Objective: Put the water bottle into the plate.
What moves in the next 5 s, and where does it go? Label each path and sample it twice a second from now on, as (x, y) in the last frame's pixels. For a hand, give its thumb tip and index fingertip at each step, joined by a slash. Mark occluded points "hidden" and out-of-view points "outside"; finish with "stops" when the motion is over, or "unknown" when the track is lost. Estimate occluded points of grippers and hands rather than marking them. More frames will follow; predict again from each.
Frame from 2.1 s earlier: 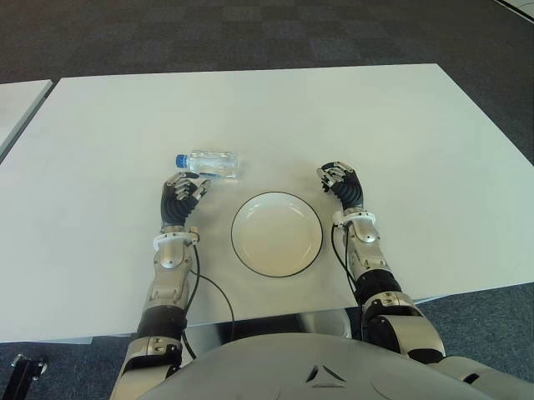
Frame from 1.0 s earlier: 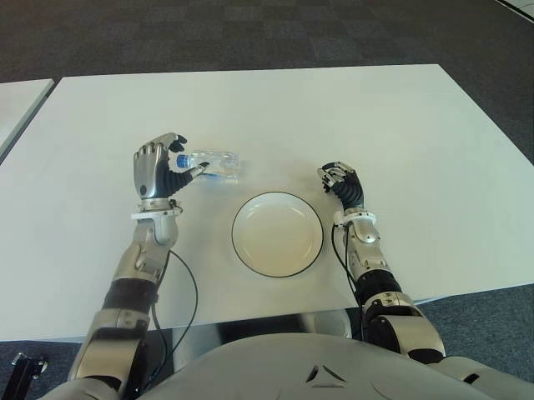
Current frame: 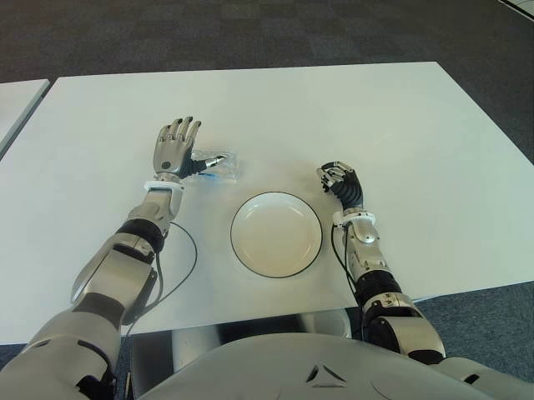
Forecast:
clear water bottle with blue cap: (209, 164) (210, 163) (209, 162) (210, 162) (208, 162) (206, 162) (206, 162) (205, 162) (205, 161) (205, 159) (206, 142)
left robot hand: (225, 157)/(199, 123) (229, 166)/(207, 134) (232, 172)/(214, 142) (232, 175)/(214, 144) (227, 176)/(211, 145) (226, 177)/(207, 149) (225, 177)/(205, 151) (225, 176)/(205, 152) (224, 174)/(202, 152) (224, 171)/(201, 150) (224, 156)/(201, 132)

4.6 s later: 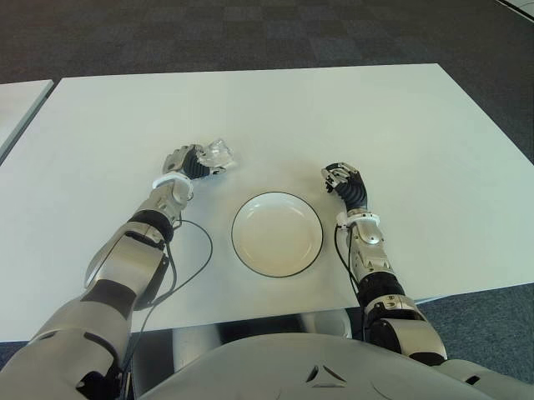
clear water bottle with blue cap: (205, 158) (206, 138) (228, 139) (253, 166) (267, 205) (273, 234) (277, 232) stops
left robot hand: (224, 170)/(201, 150) (224, 152)/(201, 127) (247, 158)/(224, 123) (271, 190)/(257, 146) (281, 230)/(275, 184) (283, 257)/(283, 215) (285, 255)/(285, 213) (284, 253)/(287, 211) (284, 251)/(294, 207) (286, 248)/(299, 199) (288, 248)/(300, 196)

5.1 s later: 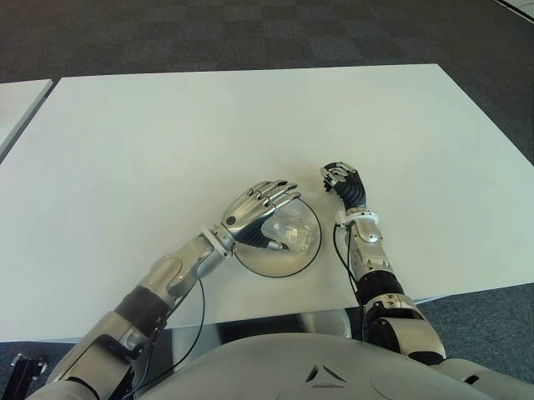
left robot hand: (288, 248)/(300, 195) (289, 244)/(299, 190) (290, 232)/(289, 175) (269, 212)/(254, 162) (234, 185)/(203, 151) (213, 188)/(187, 168) (202, 188)/(186, 177) (203, 180)/(189, 173) (209, 182)/(196, 174) stops

